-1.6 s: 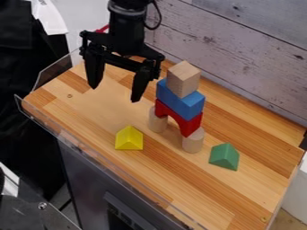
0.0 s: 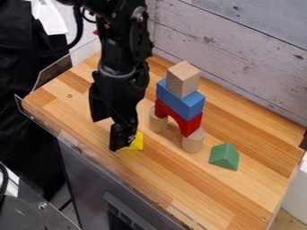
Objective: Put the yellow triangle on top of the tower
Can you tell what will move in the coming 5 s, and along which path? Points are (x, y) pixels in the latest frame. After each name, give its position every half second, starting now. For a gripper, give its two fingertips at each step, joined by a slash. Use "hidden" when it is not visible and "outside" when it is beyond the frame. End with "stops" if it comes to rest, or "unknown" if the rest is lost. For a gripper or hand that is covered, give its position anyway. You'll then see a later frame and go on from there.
yellow triangular block: (129, 139) (129, 139) (129, 139) (129, 139) (129, 139) (127, 134) (130, 127) (115, 82) (141, 38) (162, 30) (175, 46)
black robot gripper: (101, 119)/(119, 149) (102, 118)/(120, 146) (106, 118)/(123, 145) (112, 120)/(129, 146) (114, 124)/(130, 150) (119, 128)/(132, 146) (123, 123)/(136, 139) (106, 77)/(122, 95) (134, 32)/(152, 50) (155, 25)/(173, 42) (167, 42)/(185, 58)

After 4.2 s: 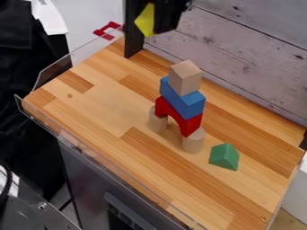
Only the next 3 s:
yellow triangular block: (152, 20) (168, 37) (178, 53) (182, 61) (182, 64) (182, 66) (182, 68)
black robot gripper: (146, 14)/(164, 33) (161, 32)/(179, 49) (170, 48)/(188, 64) (173, 55)/(192, 72) (159, 51)/(183, 70) (143, 45)/(173, 66) (133, 41)/(166, 64)

